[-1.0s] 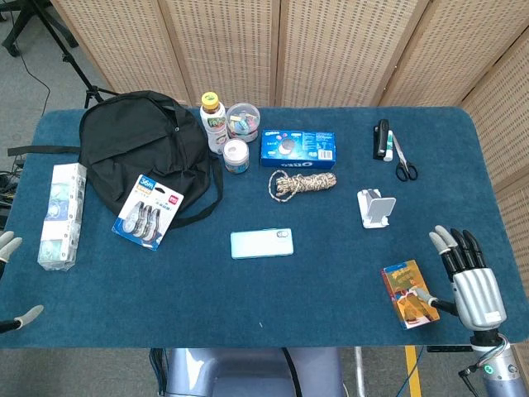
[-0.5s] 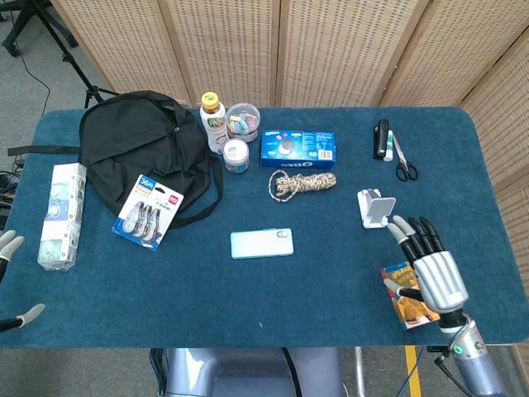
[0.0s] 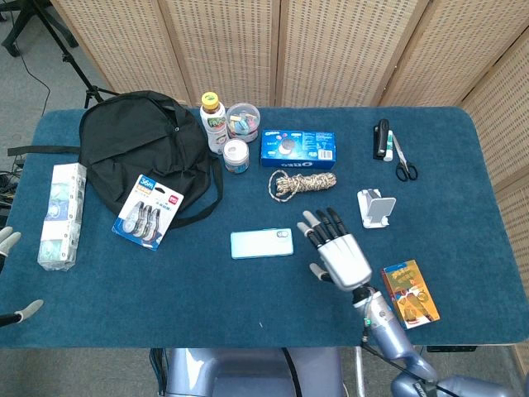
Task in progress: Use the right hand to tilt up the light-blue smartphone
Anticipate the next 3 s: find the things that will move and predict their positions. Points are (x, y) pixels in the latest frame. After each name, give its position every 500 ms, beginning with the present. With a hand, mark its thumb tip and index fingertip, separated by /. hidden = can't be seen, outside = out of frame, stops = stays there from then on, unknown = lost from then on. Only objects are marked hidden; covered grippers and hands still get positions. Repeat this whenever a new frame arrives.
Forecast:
light-blue smartphone: (262, 243) (262, 243) (262, 243) (262, 243) (261, 243) (258, 236) (261, 224)
right robot hand: (312, 265)/(298, 224) (276, 260)/(260, 235) (270, 256)/(260, 237) (269, 255)/(255, 232) (269, 254)/(255, 237) (267, 245)/(255, 230) (267, 231)/(259, 212)

